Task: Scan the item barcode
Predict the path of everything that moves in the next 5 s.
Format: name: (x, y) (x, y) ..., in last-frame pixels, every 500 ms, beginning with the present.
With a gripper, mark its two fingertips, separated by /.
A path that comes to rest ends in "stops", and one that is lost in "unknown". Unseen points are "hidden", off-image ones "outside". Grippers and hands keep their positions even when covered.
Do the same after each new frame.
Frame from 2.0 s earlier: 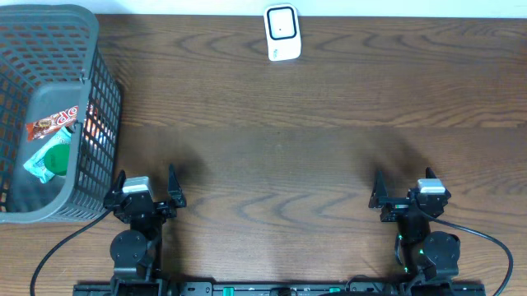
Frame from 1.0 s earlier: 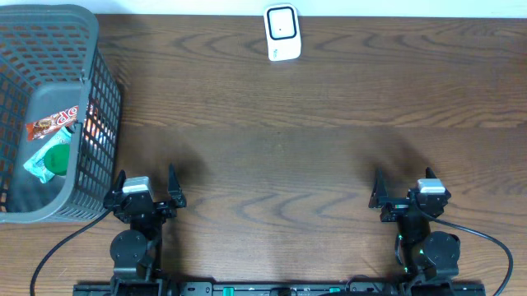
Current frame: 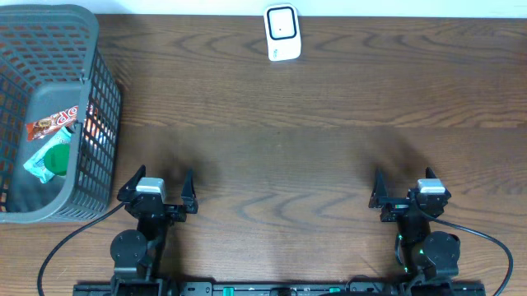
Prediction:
robot's left gripper: (146, 166)/(189, 170) (157, 162)/(199, 168) (168, 168)/(208, 169) (70, 120)/(123, 97) (1, 164)/(27, 119) (27, 170)/(48, 130) (59, 184)/(78, 149) (72, 183)/(86, 159) (46, 165)/(59, 136) (3, 159)/(23, 110) (52, 178)/(71, 141)

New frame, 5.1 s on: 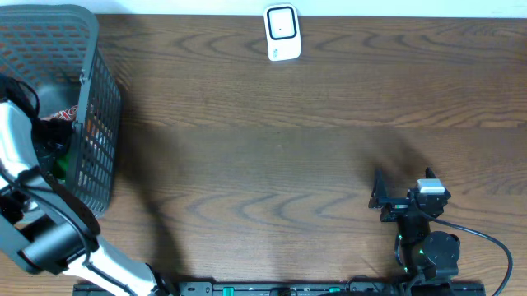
green-lidded jar: (62, 164) hidden hidden (35, 148) hidden hidden (257, 148) stops
robot's left gripper: (56, 180)/(75, 145) (69, 185)/(86, 156) (69, 181)/(82, 159) (26, 149)/(38, 118) (152, 110)/(178, 93) (240, 132)/(265, 135) (244, 148)/(275, 157) (215, 70)/(261, 80) outside/(35, 84) (40, 164)/(47, 122) (56, 175)/(57, 136)

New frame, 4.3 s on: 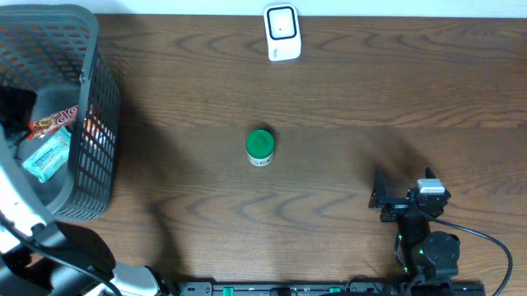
teal packet: (50, 155) hidden hidden (43, 130) (103, 76) (275, 118) (309, 139) (306, 143) stops
robot's left gripper: (16, 156)/(29, 111) (54, 173)/(58, 133) (56, 174)/(56, 136) (48, 147)/(48, 145) (68, 72)/(69, 70) (305, 122)/(307, 122) (287, 141)/(316, 148) (156, 43)/(213, 42) outside/(32, 79) (56, 135)/(87, 108) (85, 142)/(114, 119)

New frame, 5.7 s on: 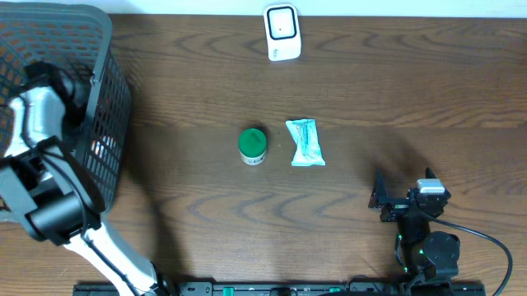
small orange and white pack: (102, 144) (123, 107) (270, 85) (315, 110) (345, 142) stops
robot's left gripper: (91, 143)/(102, 133) (28, 64)/(45, 51) (270, 60)/(287, 61) (327, 121)/(341, 123) (302, 108)/(340, 115) (40, 34)/(90, 6) (36, 124)/(52, 83) (65, 126)/(75, 90) (66, 125)/(71, 89) (72, 129)/(76, 95) (72, 136)/(77, 103)

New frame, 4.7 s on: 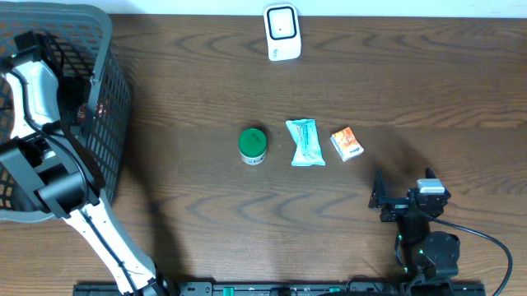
red candy bar: (72, 117) (74, 115) (76, 114) (83, 112) (86, 110) (89, 109) stops
robot's left gripper: (73, 134)/(78, 100) (74, 135)/(78, 102) (75, 129)/(77, 110) (66, 124)/(66, 123) (50, 122)/(54, 91) (64, 119)/(71, 81) (90, 123)/(96, 89) (93, 111)/(95, 101) (81, 118)/(82, 116) outside outside

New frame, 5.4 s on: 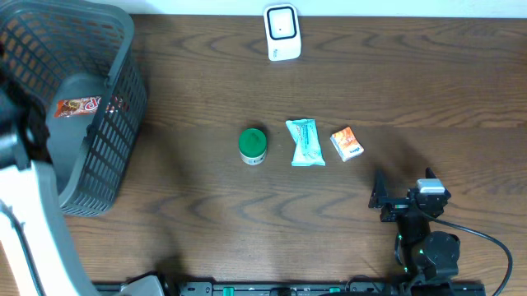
red candy bar: (91, 106) (91, 106) (91, 106) (91, 106) (86, 106) (60, 104) (85, 117) (85, 117) (87, 117) (87, 112) (87, 109)
robot's left gripper: outside (46, 101)/(60, 62) (73, 102)/(80, 66) (82, 111)/(89, 77) (88, 100)/(88, 98) (17, 70)/(17, 68) (9, 95)/(18, 50) (80, 116)/(87, 80) (92, 127)/(98, 93) (97, 113)/(97, 112) (47, 98)/(48, 97)

